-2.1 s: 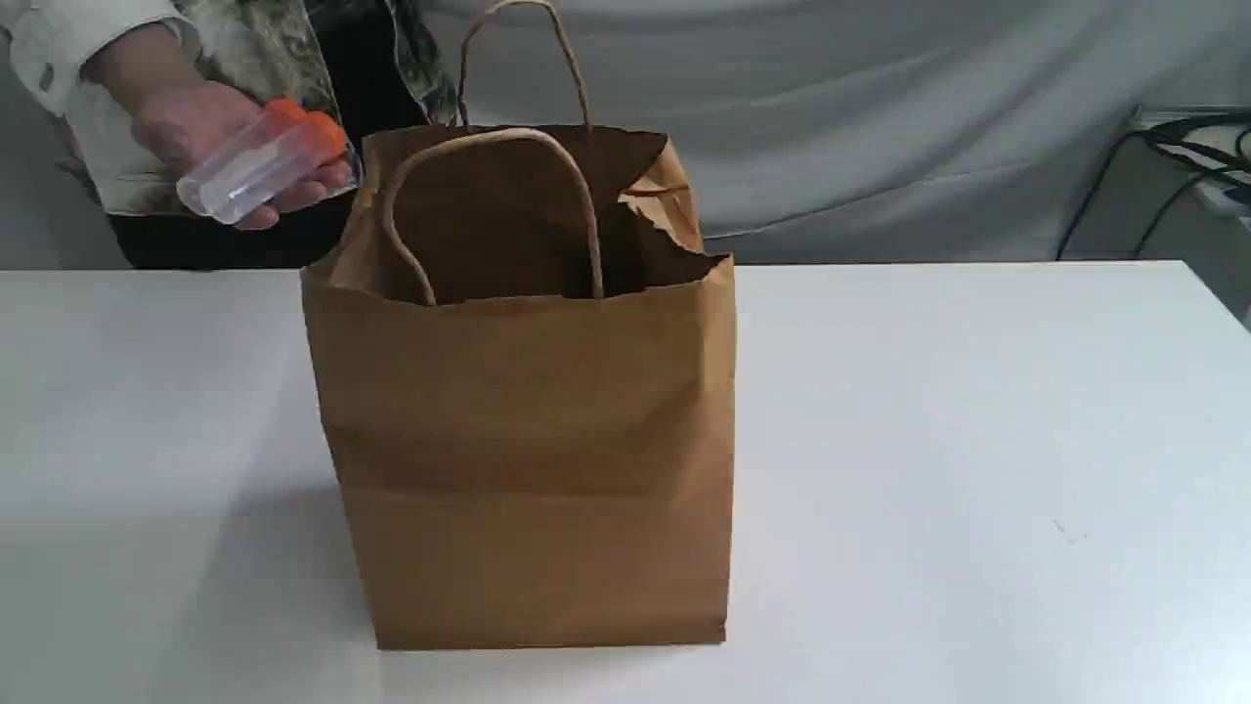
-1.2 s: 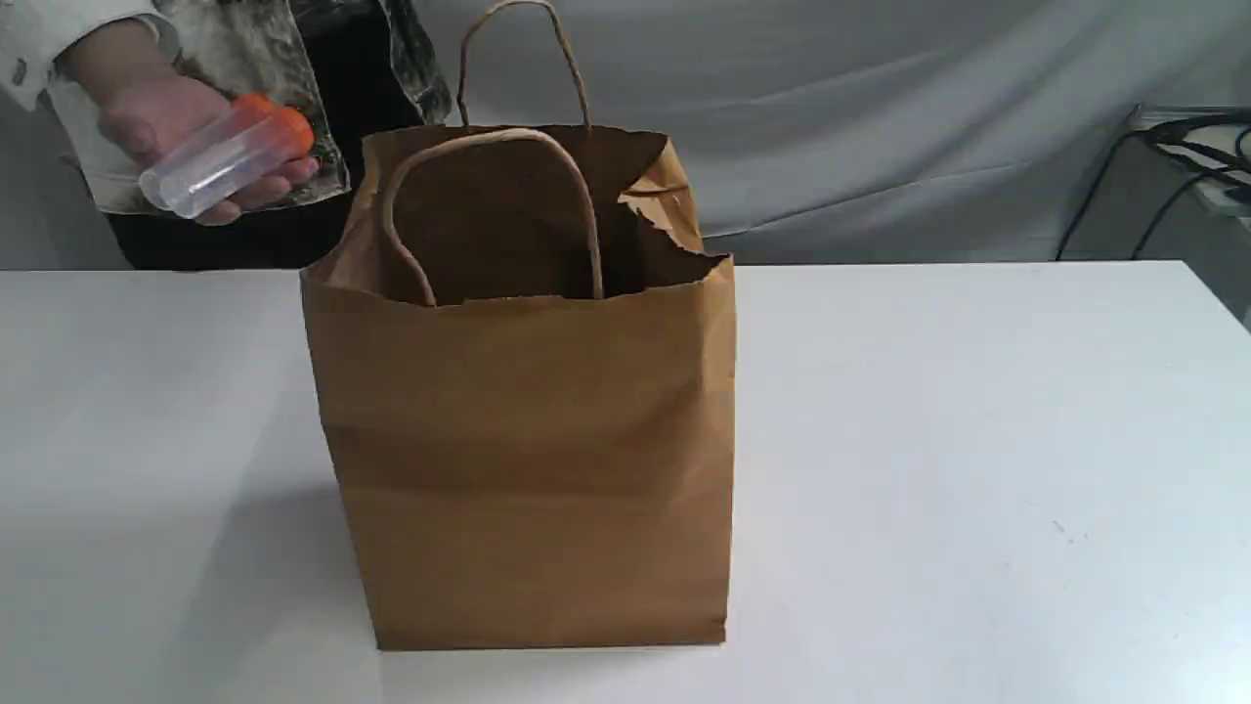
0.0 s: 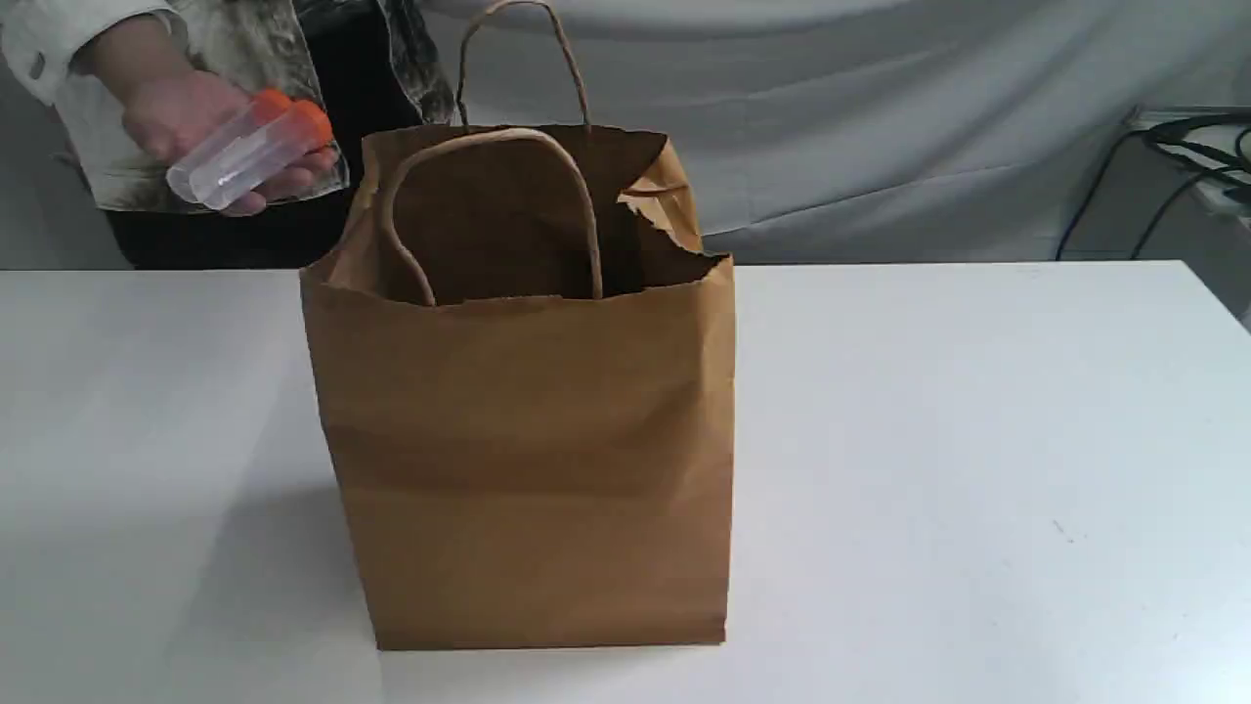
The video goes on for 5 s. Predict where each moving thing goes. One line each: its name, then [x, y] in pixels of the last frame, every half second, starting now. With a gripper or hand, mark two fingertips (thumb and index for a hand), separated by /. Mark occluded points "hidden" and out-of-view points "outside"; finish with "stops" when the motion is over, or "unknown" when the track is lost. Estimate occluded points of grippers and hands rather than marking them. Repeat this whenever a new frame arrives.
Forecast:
brown paper bag: [526, 387] [526, 387] [526, 387] [526, 387] [526, 387] [527, 386] [527, 386] [526, 383] [518, 370] [502, 348] [620, 231]
clear tube with orange cap: [260, 154] [262, 133] [256, 151] [263, 158] [270, 166] [272, 171] [274, 176] [275, 180] [272, 178] [268, 184] [268, 188]
clear tube with orange cap: [231, 145] [233, 125] [225, 141] [233, 149] [240, 156] [243, 161] [245, 165] [246, 168] [242, 168] stops
left gripper: outside outside outside outside outside outside outside [466, 176]/[409, 190] [450, 196]/[420, 201] [420, 219]/[397, 225] [434, 108]/[414, 117]
hand on the left: [166, 154]/[334, 156] [174, 133]/[336, 135] [160, 153]/[332, 149] [172, 159]/[337, 158] [184, 166]/[342, 168] [186, 170]/[344, 172] [188, 175]/[346, 175] [189, 178]/[347, 178] [186, 180]/[344, 180] [184, 182]/[336, 184] [176, 188]/[340, 188]

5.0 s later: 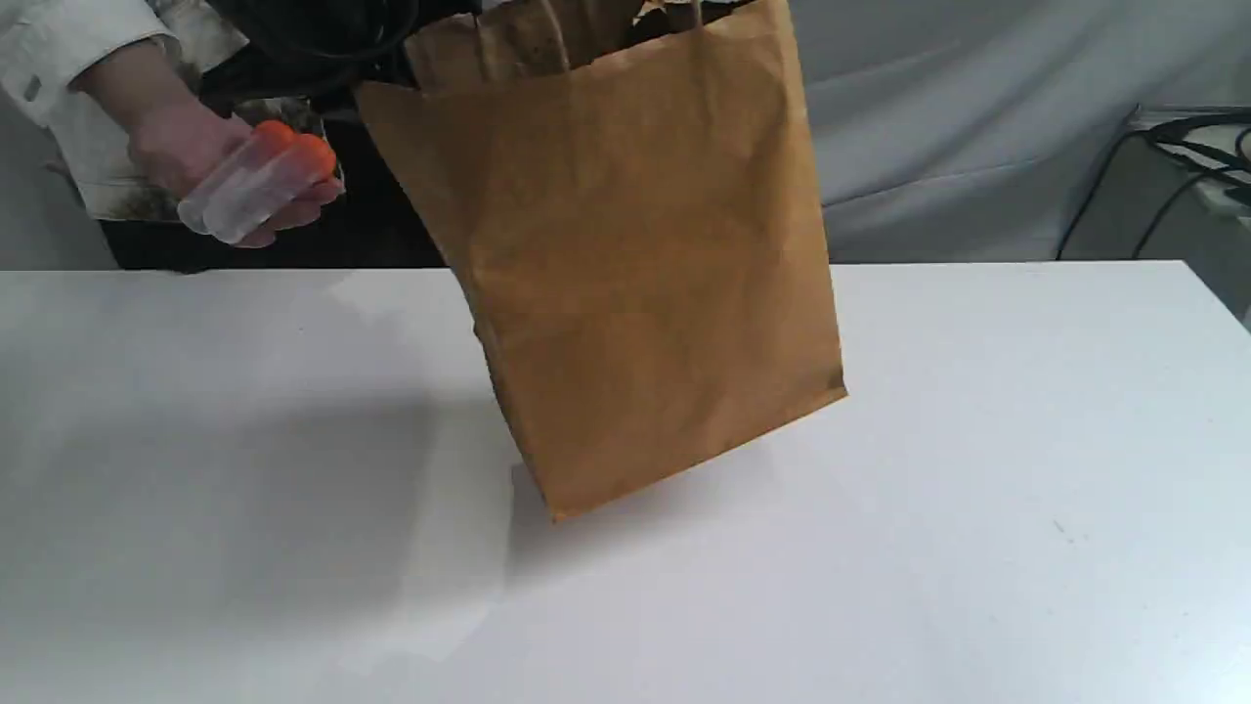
brown paper bag: [620, 231] [633, 368] [629, 399] [625, 431] [624, 443] [626, 443] [628, 442] [636, 429] [652, 417] [654, 416] [656, 408]
clear tube with orange cap: [268, 188] [264, 199] [264, 204] [264, 209] [265, 212] stops
clear tube with orange cap: [237, 176] [233, 184] [233, 187] [233, 190] [233, 193] [234, 195] stops
left gripper: [434, 108]/[414, 117] [450, 219]/[430, 227] [443, 250]/[424, 257] [437, 281]/[417, 287] [436, 293]/[416, 299] [439, 292]/[419, 298] [442, 291]/[422, 297] [451, 282]/[430, 289] [469, 269]/[446, 279] [479, 262]/[456, 272] [490, 246]/[467, 259]
hand on the left: [176, 188]/[340, 188] [172, 192]/[332, 194] [174, 194]/[328, 201] [175, 197]/[324, 208] [176, 199]/[323, 213] [176, 201]/[323, 216] [176, 203]/[323, 219] [173, 209]/[320, 230] [171, 212]/[321, 232] [172, 213]/[330, 219] [177, 211]/[335, 212]

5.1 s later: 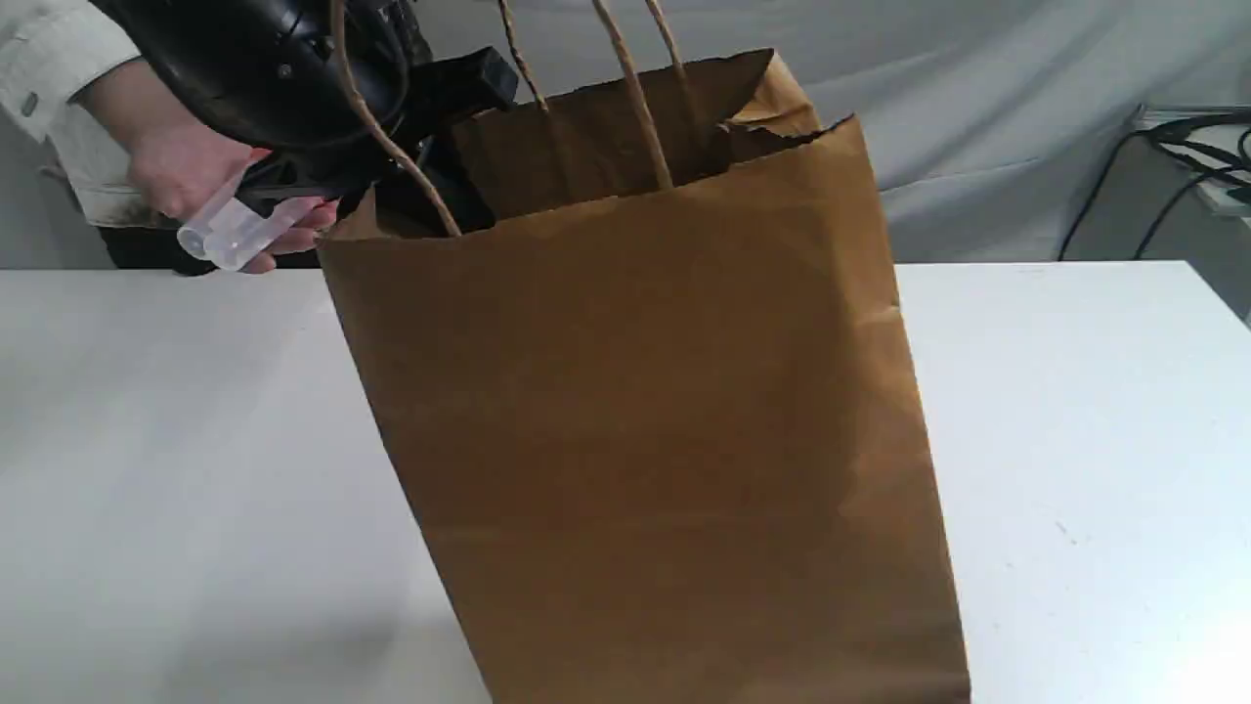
brown paper bag: [657, 407] [631, 426] [637, 453] [656, 450] [692, 406] [706, 404] [692, 450] [721, 401] [676, 364] [631, 326] [606, 346]
clear tube with orange cap: [270, 219] [274, 215] [272, 213] [273, 206] [279, 179] [283, 149] hidden [643, 106] hidden hidden hidden
clear tube with orange cap: [235, 203] [238, 198] [237, 196] [240, 191] [247, 166] [252, 139] hidden [628, 127] hidden hidden hidden
left gripper: [493, 242]/[469, 256] [493, 268]/[469, 278] [490, 285]/[467, 294] [498, 277]/[475, 284] [507, 245]/[485, 253] [494, 279]/[473, 288] [477, 375]/[457, 387] [485, 383]/[465, 395] [458, 293]/[439, 304] [431, 204]/[412, 214] [414, 176]/[394, 185]
right gripper: outside [784, 43]/[798, 86] [685, 116]/[703, 164] [636, 174]/[657, 222] [646, 155]/[668, 199] [610, 91]/[631, 134] [538, 84]/[557, 123] [653, 10]/[669, 49] [652, 7]/[667, 43] [651, 4]/[665, 36] [678, 83]/[694, 117]
hand on the left: [178, 211]/[336, 211] [182, 207]/[338, 213] [181, 205]/[328, 224] [187, 199]/[332, 215] [203, 176]/[329, 184] [283, 113]/[363, 130] [461, 20]/[514, 23] [608, 156]/[690, 98] [445, 182]/[494, 165] [283, 208]/[297, 233] [230, 219]/[238, 253]

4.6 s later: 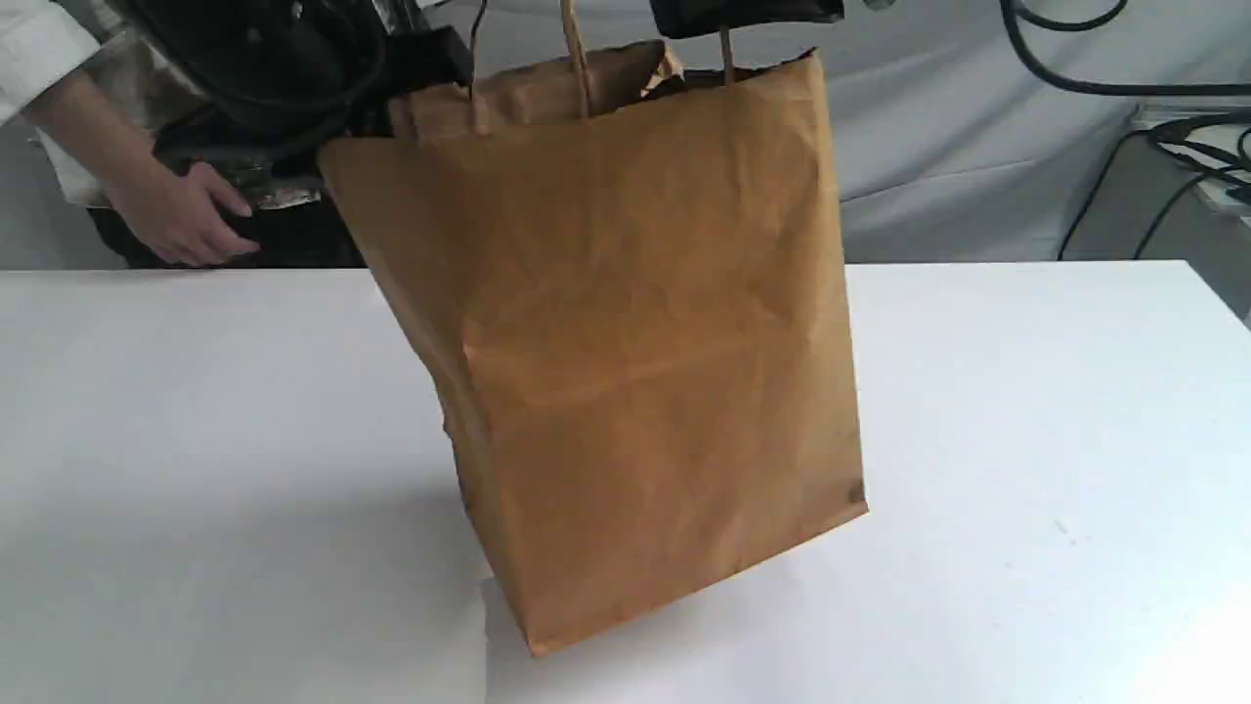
brown paper bag: [622, 319] [602, 353] [582, 387] [521, 384] [507, 385] stops
left gripper: [426, 186]/[407, 196] [410, 173]/[391, 183] [395, 160]/[375, 170] [454, 178]/[359, 204] [446, 143]/[343, 177] outside outside outside outside outside outside
right gripper: [651, 4]/[665, 35] [685, 103]/[701, 137] [719, 201]/[737, 239] [690, 188]/[709, 229] [687, 162]/[704, 203] outside outside outside outside outside outside
hand on the left: [250, 213]/[258, 246] [225, 220]/[233, 254] [199, 227]/[207, 262] [203, 227]/[211, 262] [199, 224]/[205, 259] [235, 195]/[237, 228] [282, 160]/[279, 189] [309, 130]/[304, 160] [310, 119]/[304, 150] [298, 114]/[292, 146] [281, 125]/[279, 156]

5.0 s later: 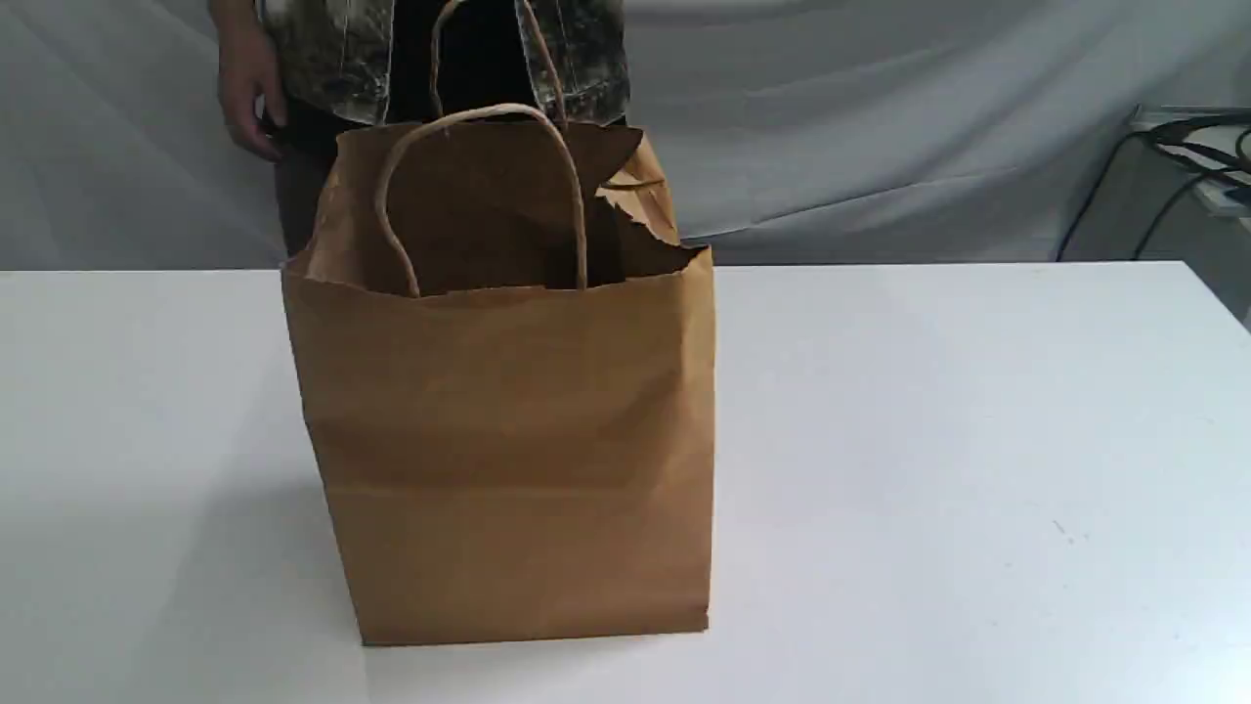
hand on the left: [281, 125]/[279, 156] [245, 148]/[244, 180] [220, 169]/[220, 200] [224, 184]/[227, 215] [246, 201]/[251, 235] [248, 204]/[254, 239] [229, 193]/[234, 230] [225, 195]/[228, 232] [235, 203]/[237, 240] [244, 211]/[246, 249] [231, 216]/[233, 250]

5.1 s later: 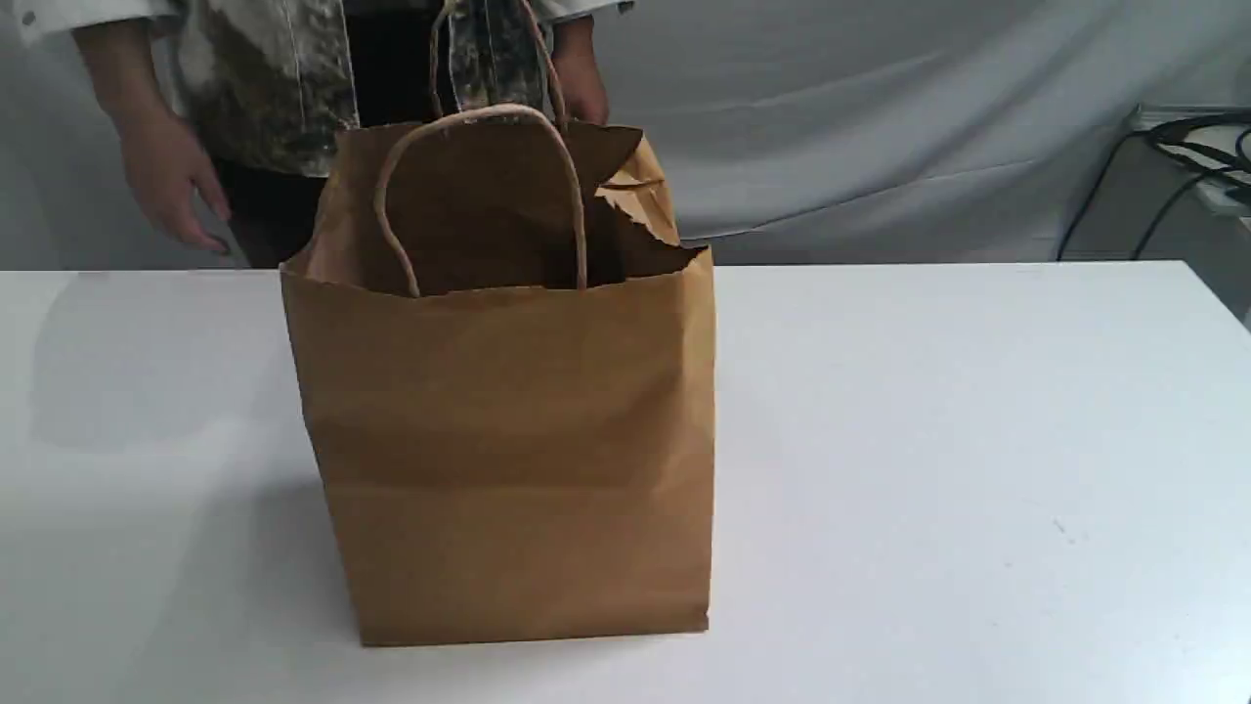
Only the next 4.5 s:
hand on the left: [227, 217]/[229, 250] [221, 219]/[223, 260] [219, 218]/[215, 263] [218, 217]/[207, 267] [211, 216]/[199, 269] [212, 216]/[202, 268] [222, 211]/[217, 258] [215, 206]/[213, 246] [213, 197]/[212, 236] [237, 188]/[240, 225]

